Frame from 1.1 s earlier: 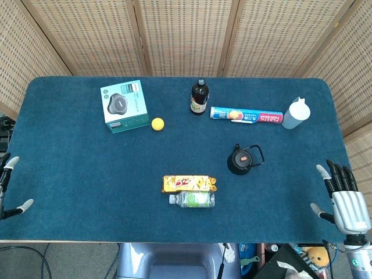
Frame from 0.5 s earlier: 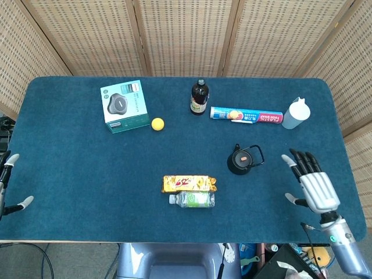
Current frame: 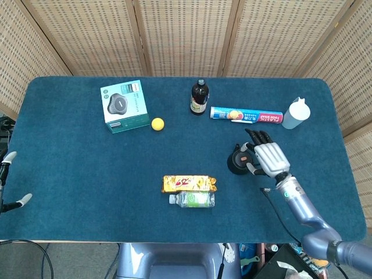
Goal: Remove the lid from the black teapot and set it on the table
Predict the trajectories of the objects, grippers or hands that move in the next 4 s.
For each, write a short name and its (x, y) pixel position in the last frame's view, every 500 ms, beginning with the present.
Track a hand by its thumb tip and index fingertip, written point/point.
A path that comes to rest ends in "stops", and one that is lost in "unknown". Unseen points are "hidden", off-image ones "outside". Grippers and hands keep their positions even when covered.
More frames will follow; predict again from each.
black teapot lid: (243, 159) (243, 159) (243, 159) (243, 159) (243, 159) (243, 159) (244, 165) (251, 190) (251, 189)
right robot hand: (248, 164)/(242, 150) (242, 161)/(238, 153) (243, 161)/(239, 155) (243, 161)/(239, 155) (244, 161)/(241, 155) (244, 161)/(241, 156) (245, 166)/(242, 162) (254, 193)/(248, 185) (260, 199)/(246, 174)

